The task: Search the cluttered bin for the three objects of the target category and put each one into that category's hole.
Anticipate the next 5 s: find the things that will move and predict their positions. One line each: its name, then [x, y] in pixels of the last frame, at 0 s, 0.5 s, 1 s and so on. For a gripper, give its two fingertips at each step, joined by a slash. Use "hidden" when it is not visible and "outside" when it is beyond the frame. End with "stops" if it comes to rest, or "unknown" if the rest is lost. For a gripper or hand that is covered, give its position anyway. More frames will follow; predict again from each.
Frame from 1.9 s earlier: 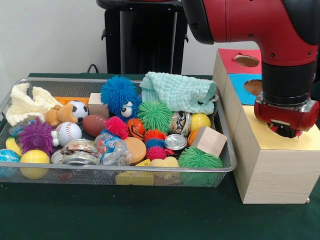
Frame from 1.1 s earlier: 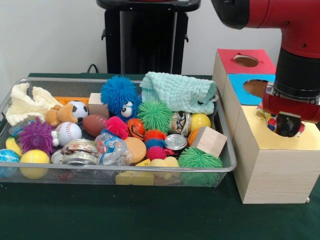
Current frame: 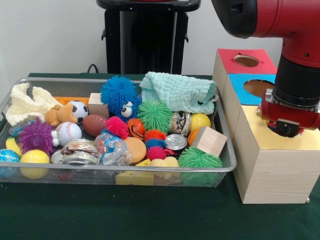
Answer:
gripper: [277, 151]/[277, 151] [280, 149]/[268, 145] [281, 148]/[267, 144] [281, 147]/[267, 144] [282, 147]/[267, 143] [281, 147]/[267, 143] [281, 146]/[266, 142] [287, 133]/[272, 128] outside/[295, 104] outside outside

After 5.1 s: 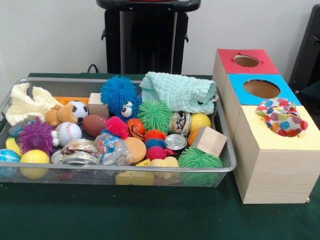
gripper: outside outside/[317, 88] [317, 105]/[295, 101] [307, 103]/[286, 100] [311, 101]/[289, 98] [312, 107]/[290, 103] [312, 97]/[289, 93] [309, 93]/[286, 89] [303, 93]/[281, 88] [286, 95]/[265, 89] [271, 102]/[252, 97]

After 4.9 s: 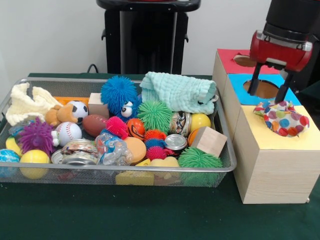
polka-dot cloth: [282, 118] [286, 121] [288, 122] [288, 122] [289, 124] [290, 127] [288, 135] [287, 139] stops
gripper: [271, 100]/[252, 95] [279, 116]/[259, 112] [282, 119]/[261, 115] [279, 119]/[265, 116] [273, 118]/[273, 118] [276, 125]/[276, 125] [276, 148]/[276, 148] [284, 155]/[284, 155] [284, 155]/[284, 155] [283, 155]/[279, 155] [283, 154]/[276, 153]

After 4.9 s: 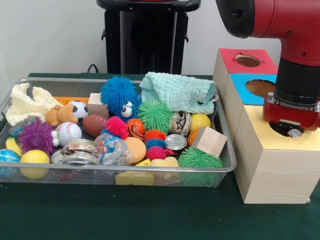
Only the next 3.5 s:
gripper: [283, 155]/[278, 154] [281, 147]/[271, 145] [284, 136]/[270, 132] [290, 125]/[273, 120] [301, 118]/[279, 112] [315, 105]/[291, 99] outside/[303, 97] outside/[306, 99]

